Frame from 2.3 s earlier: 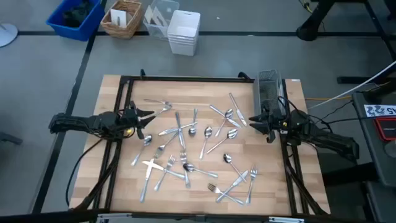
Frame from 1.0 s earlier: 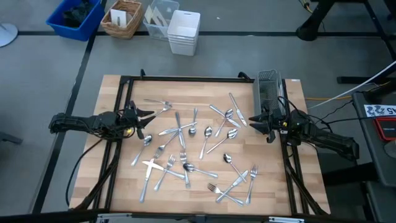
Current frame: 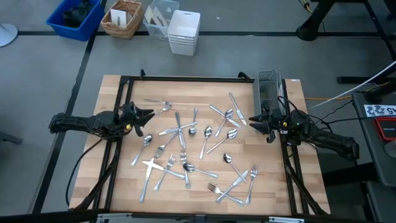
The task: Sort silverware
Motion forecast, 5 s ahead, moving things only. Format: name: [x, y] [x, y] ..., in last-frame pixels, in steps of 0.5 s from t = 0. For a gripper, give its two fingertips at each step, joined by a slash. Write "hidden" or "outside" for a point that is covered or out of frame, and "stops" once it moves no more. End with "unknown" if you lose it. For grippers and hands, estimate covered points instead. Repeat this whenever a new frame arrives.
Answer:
silver fork: [158, 113] [158, 113] [158, 113] [158, 113] [159, 114] [159, 114] [160, 115] [184, 106] [209, 98] [228, 91] [245, 84]
robot's left gripper: [154, 110]/[155, 113] [154, 102]/[156, 105] [156, 108]/[158, 110] [158, 107]/[161, 110] [160, 110]/[162, 113] [162, 109]/[164, 111] [165, 112]/[165, 112] [184, 107]/[184, 107] [210, 93]/[210, 93] [245, 76]/[245, 77] [257, 72]/[257, 72]
robot's right gripper: [249, 125]/[249, 119] [250, 123]/[250, 118] [253, 121]/[252, 116] [253, 121]/[252, 116] [253, 121]/[252, 116] [253, 121]/[252, 116] [253, 122]/[252, 116] [256, 128]/[254, 123] [267, 130]/[264, 123] stops

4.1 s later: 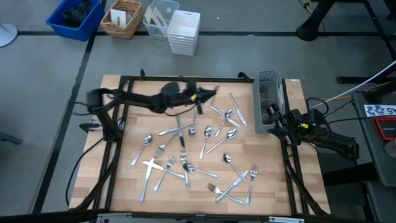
silver fork: [214, 97] [231, 90] [248, 83] [259, 79] [260, 81] [263, 89] [266, 97] [267, 100] [267, 99] [266, 99] [262, 93]
robot's left gripper: [219, 92]/[219, 92] [249, 74]/[249, 74] [258, 72]/[258, 72] [259, 74]/[259, 74] [259, 75]/[259, 75] [261, 85]/[261, 85] [263, 92]/[263, 92] [264, 98]/[264, 98] [264, 95]/[264, 97] [261, 93]/[261, 98] [256, 98]/[255, 102]
robot's right gripper: [267, 130]/[264, 123] [269, 130]/[265, 123] [269, 130]/[265, 123] [265, 117]/[264, 110] [265, 95]/[268, 91] [261, 94]/[265, 88] [262, 94]/[266, 88] [259, 94]/[262, 90] [261, 89]/[261, 88] [267, 78]/[267, 78] [267, 70]/[267, 69]

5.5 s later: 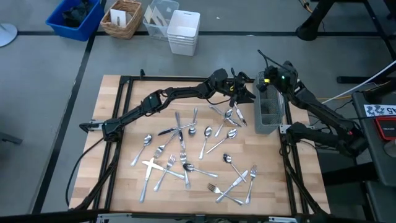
robot's left gripper: [256, 98]/[254, 102] [256, 98]/[254, 102] [252, 97]/[249, 101] [245, 86]/[242, 88] [238, 82]/[236, 83] [239, 80]/[239, 80] [220, 92]/[220, 92] [214, 100]/[214, 100] [208, 91]/[208, 91] [207, 91]/[207, 91] [209, 93]/[209, 94]
robot's right gripper: [267, 68]/[267, 68] [266, 70]/[268, 69] [266, 71]/[270, 69] [267, 74]/[271, 71] [267, 97]/[268, 93] [281, 121]/[281, 117] [278, 125]/[277, 121] [270, 118]/[269, 114] [253, 115]/[251, 112] [252, 150]/[251, 146] [257, 174]/[257, 169]

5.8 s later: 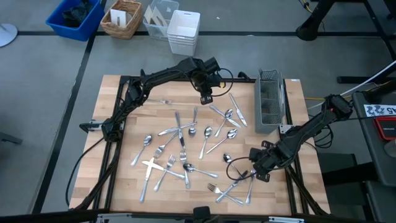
silver fork: [251, 184] [251, 184] [250, 184] [250, 185] [248, 179] [246, 174] [243, 164] [241, 139] [242, 117] [247, 97] [252, 77]
robot's left gripper: [210, 96]/[210, 96] [210, 96]/[210, 96] [210, 96]/[210, 96] [210, 96]/[210, 96] [210, 96]/[210, 96] [210, 92]/[210, 92] [202, 85]/[202, 85] [189, 91]/[189, 91] [180, 98]/[180, 98] [185, 105]/[185, 105] [183, 112]/[184, 112]
robot's right gripper: [257, 168]/[258, 163] [256, 167]/[257, 162] [256, 170]/[257, 165] [255, 170]/[255, 168] [255, 170]/[255, 170] [256, 164]/[256, 164] [258, 150]/[258, 150] [258, 129]/[258, 129] [265, 85]/[265, 85] [283, 61]/[283, 61] [273, 62]/[273, 62]

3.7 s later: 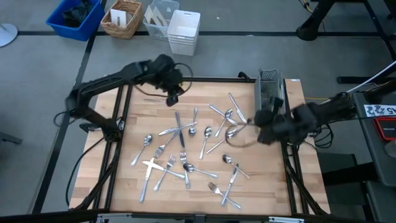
silver fork: [239, 129] [244, 109] [249, 89] [252, 72] hidden hidden hidden hidden [263, 79] stops
robot's left gripper: [183, 92]/[183, 92] [182, 101]/[182, 101] [185, 109]/[185, 109] [182, 114]/[182, 114] [178, 118]/[178, 118] [179, 121]/[179, 121] [180, 123]/[180, 123] [181, 122]/[180, 125] [182, 123]/[180, 126] [181, 127]/[179, 130] [182, 129]/[179, 131]
robot's right gripper: [256, 116]/[256, 116] [277, 70]/[277, 70] [278, 60]/[278, 60] [267, 66]/[267, 65] [265, 68]/[265, 67] [266, 67]/[266, 65] [254, 76]/[255, 73] [231, 104]/[231, 102] [222, 116]/[222, 114] stops

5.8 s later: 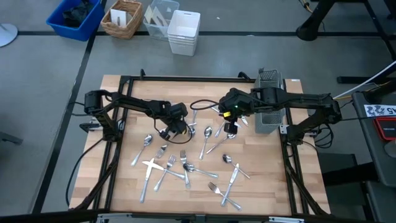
silver table knife: [184, 126] [186, 122] [195, 120] [201, 122] [202, 127] stops
robot's left gripper: [181, 130]/[181, 130] [184, 129]/[184, 129] [200, 119]/[200, 120] [203, 125]/[202, 126] [204, 126]/[204, 127] stops
robot's right gripper: [220, 116]/[220, 113] [219, 120]/[220, 118] [219, 121]/[219, 119] [218, 123]/[219, 118] [218, 125]/[219, 118] [220, 129]/[220, 123] [218, 129]/[219, 122] [215, 128]/[216, 124] [215, 126]/[215, 126] stops

